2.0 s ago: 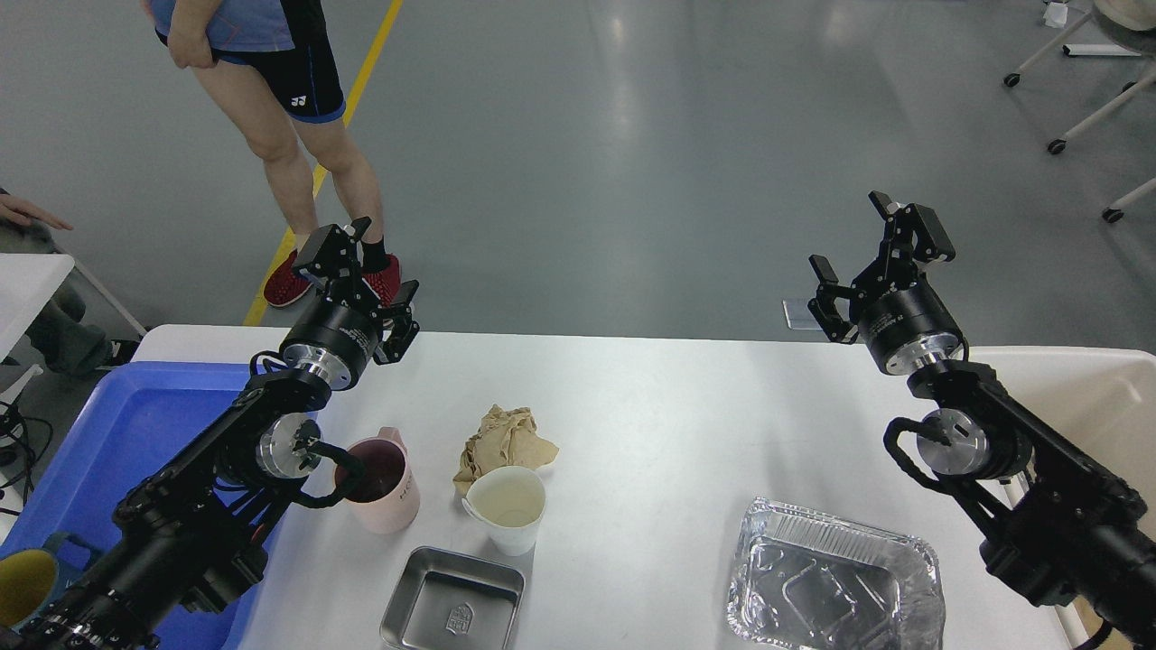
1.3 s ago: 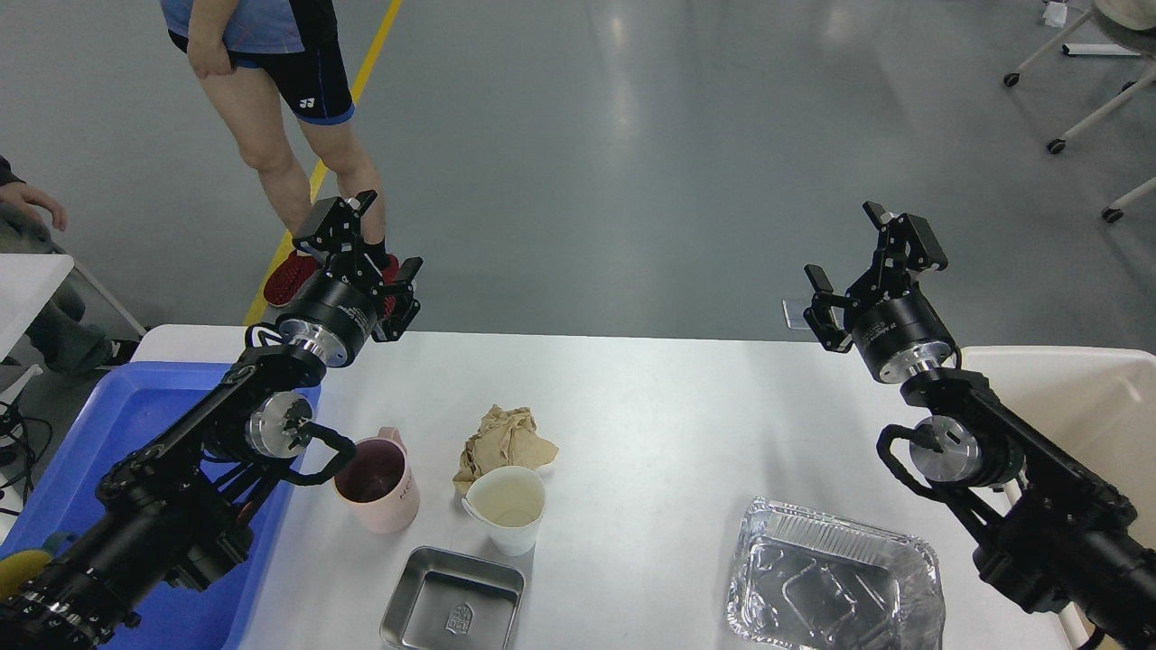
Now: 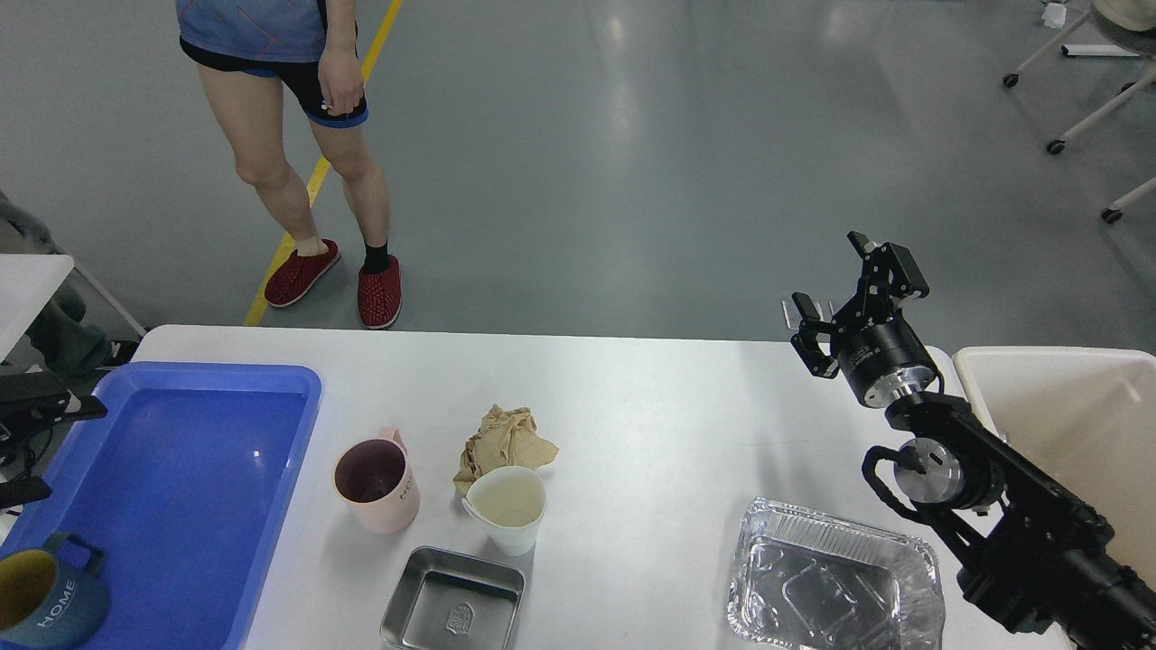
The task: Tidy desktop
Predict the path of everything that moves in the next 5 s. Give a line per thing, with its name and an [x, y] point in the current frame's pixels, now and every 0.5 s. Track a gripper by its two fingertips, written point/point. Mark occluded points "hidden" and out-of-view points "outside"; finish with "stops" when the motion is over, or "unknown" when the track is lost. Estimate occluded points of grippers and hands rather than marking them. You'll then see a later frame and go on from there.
robot's left gripper: [124, 403]/[75, 476] [144, 422]/[92, 490] [233, 426]/[187, 485] [297, 446]/[252, 497] [336, 450]/[297, 496] [360, 478]/[334, 507] [360, 486]/[349, 498] [326, 489]/[326, 489] [297, 475]/[297, 475] [253, 434]/[253, 434] [87, 360]/[27, 419]
robot's right gripper: [849, 225]/[798, 281] [849, 236]/[799, 291] [850, 241]/[800, 296] [854, 244]/[805, 299] [852, 248]/[803, 302] [853, 248]/[804, 303] [851, 253]/[803, 308] stops

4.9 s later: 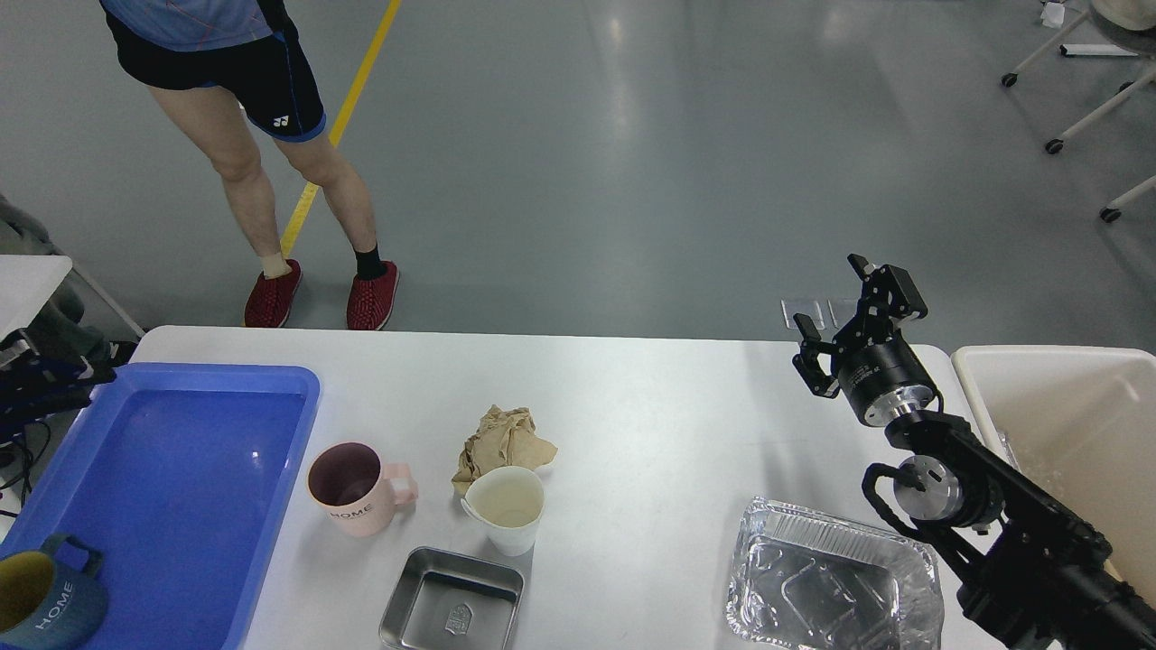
pink mug: [359, 489] [359, 489] [359, 489] [359, 489] [359, 489] [358, 488] [339, 476] [295, 441] [153, 464] [152, 518] [149, 573]
robot's left gripper: [114, 355]/[57, 411] [27, 342]/outside [234, 372]/[189, 429] [308, 430]/[264, 482] [335, 462]/[302, 501] [347, 485]/[332, 502] [322, 511]/[322, 511] [261, 462]/[261, 462] [55, 482]/[55, 482] [95, 534]/[95, 534] [109, 603]/[107, 605]
robot's right gripper: [848, 250]/[799, 305] [843, 254]/[794, 308] [841, 255]/[792, 309] [843, 262]/[795, 315] [845, 265]/[796, 318] [844, 266]/[796, 320] [844, 266]/[796, 320] [844, 267]/[796, 321] stops

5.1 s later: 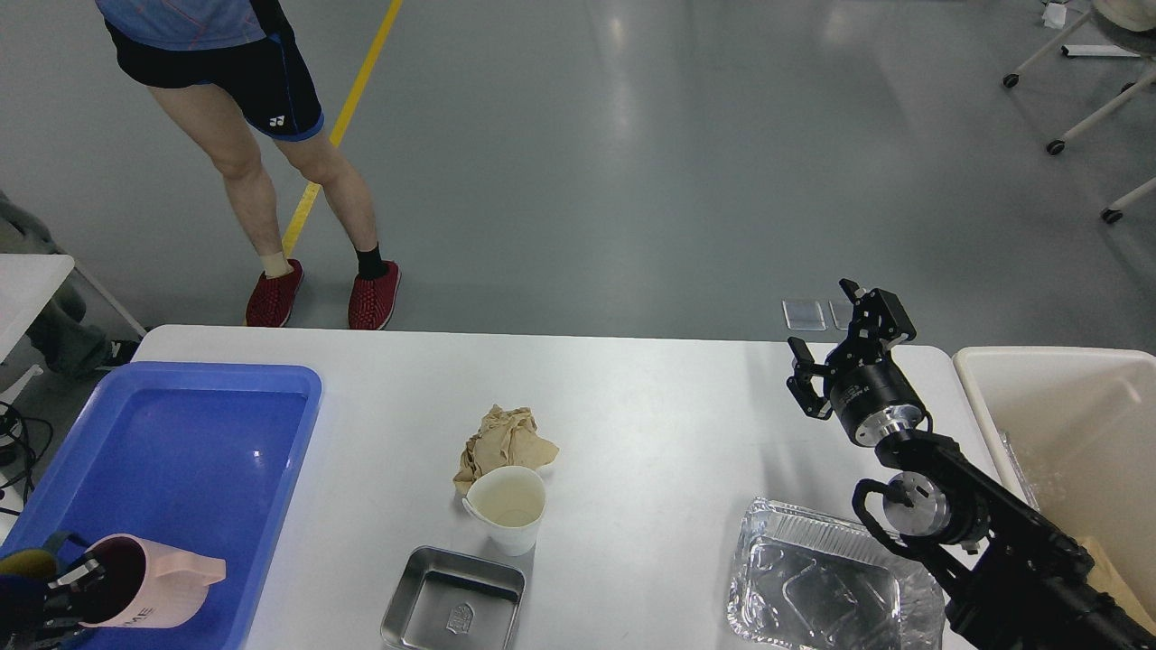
pink mug: [148, 581] [175, 583] stops
small stainless steel tray: [453, 605] [453, 605] [453, 605] [453, 605] [453, 605] [453, 605] [453, 605] [453, 605] [453, 605] [422, 589] [371, 577]
robot's left gripper: [109, 608]/[105, 612] [147, 579]/[87, 639] [159, 512]/[99, 578] [71, 336]/[8, 398] [185, 358]/[128, 414] [380, 468]/[324, 512] [405, 572]/[346, 611] [426, 578]/[380, 606] [412, 613]/[401, 620] [386, 640]/[386, 640] [348, 636]/[348, 636]

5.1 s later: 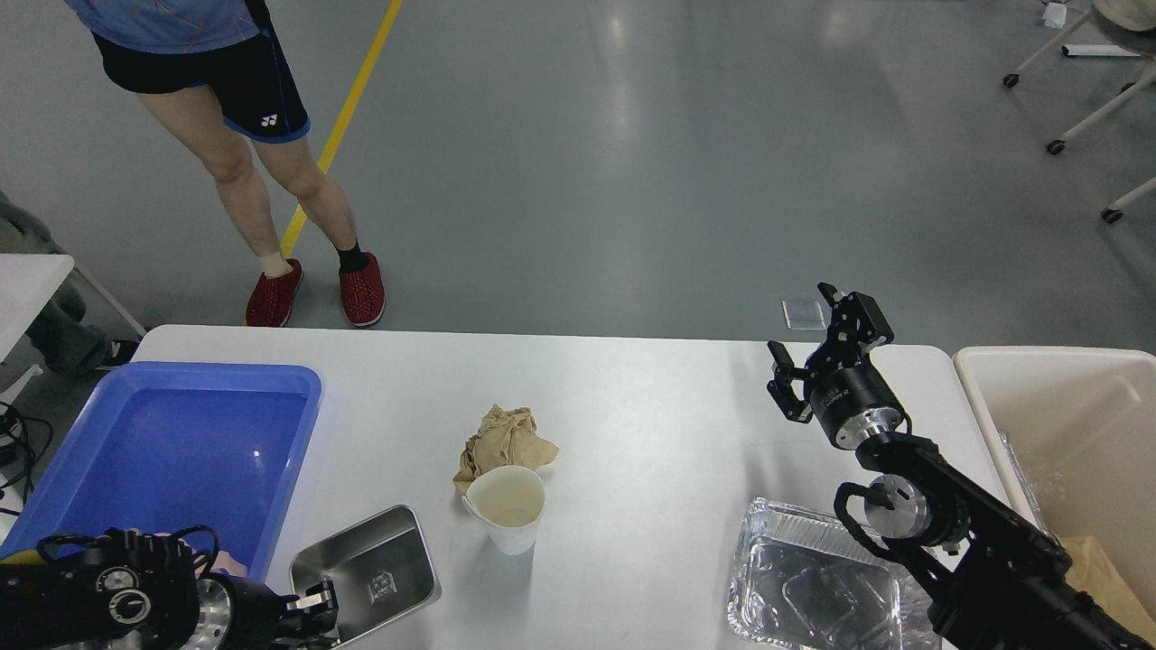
small stainless steel tray: [365, 576] [202, 442] [29, 375] [42, 344] [93, 385] [152, 424] [190, 442] stops
robot's left gripper: [337, 635]/[337, 635] [170, 501]/[170, 501] outside [7, 413]/[6, 413] [75, 447]/[74, 448] [132, 485]/[130, 487] [158, 483]/[146, 494] [165, 467]/[126, 505] [162, 452]/[116, 500] [135, 383]/[86, 433] [135, 316]/[81, 370]

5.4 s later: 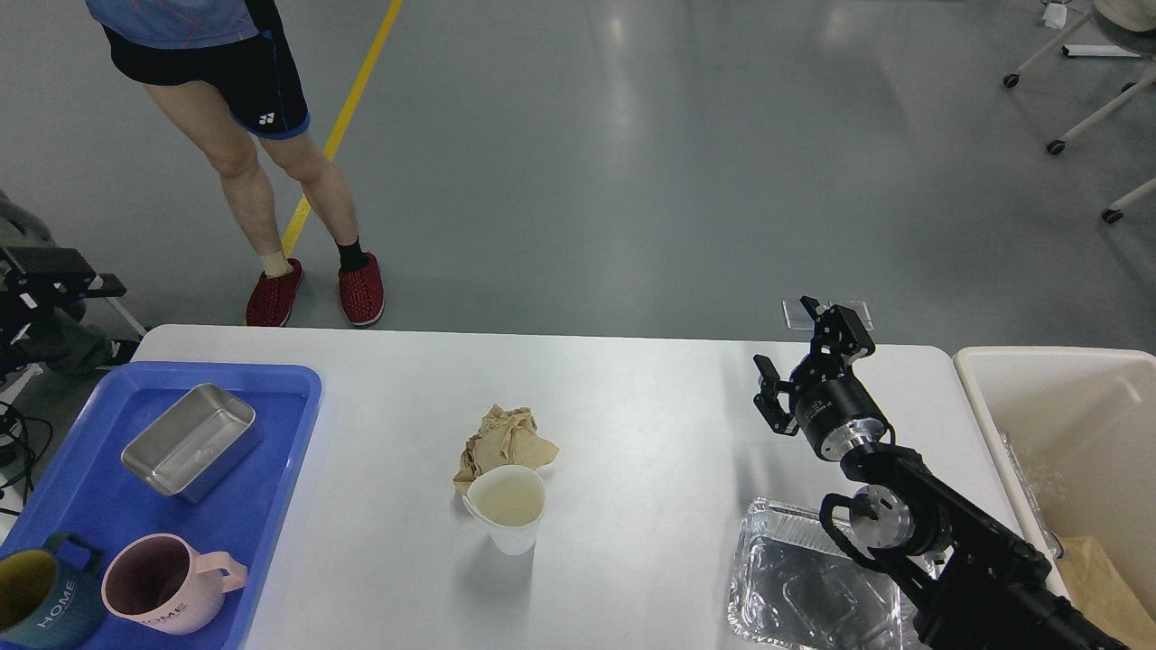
robot's left gripper: [128, 272]/[82, 330] [165, 254]/[131, 314] [179, 258]/[144, 318] [186, 244]/[154, 304] [218, 285]/[185, 343] [222, 292]/[187, 350] [230, 290]/[196, 349] [328, 220]/[315, 284] [322, 179]/[348, 246] [340, 212]/[380, 274] [305, 231]/[353, 287]
robot's right gripper: [802, 294]/[759, 347] [801, 295]/[759, 348] [801, 294]/[759, 347] [802, 295]/[759, 348] [801, 294]/[758, 347] [801, 294]/[758, 347] [801, 294]/[758, 348] [801, 294]/[758, 348] [801, 294]/[759, 347] [801, 295]/[759, 348] [815, 267]/[771, 322]

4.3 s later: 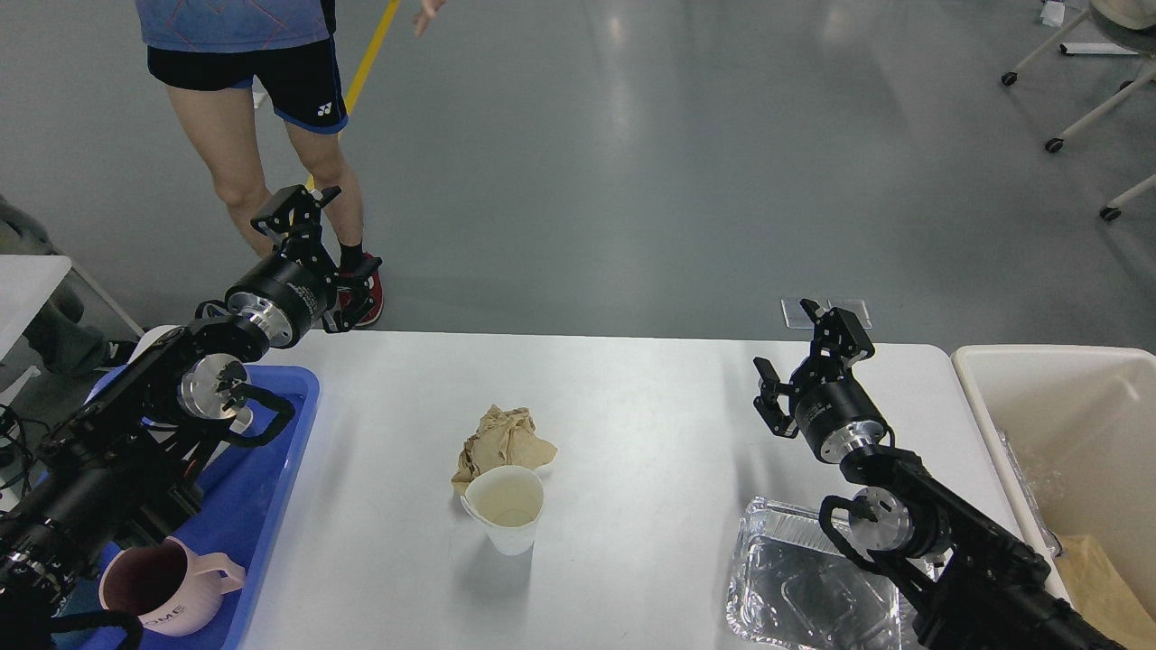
aluminium foil tray: [836, 583] [836, 583] [836, 583] [836, 583] [836, 583] [836, 583] [836, 583] [835, 583] [828, 577] [836, 476] [803, 384]
robot's left gripper: [340, 196]/[378, 260] [299, 226]/[350, 281] [309, 227]/[360, 282] [317, 233]/[367, 288] [333, 239]/[382, 293] [331, 248]/[379, 302] [329, 254]/[377, 308] [325, 264]/[372, 318] [322, 272]/[368, 326] stops
robot's right gripper: [802, 296]/[759, 350] [800, 286]/[758, 339] [892, 247]/[856, 311] [1016, 349]/[1030, 426] [1152, 421]/outside [1002, 547]/[1059, 603] [923, 571]/[972, 621] [896, 597]/[929, 629] [893, 617]/[893, 617] [892, 536]/[892, 536] [888, 407]/[888, 407]

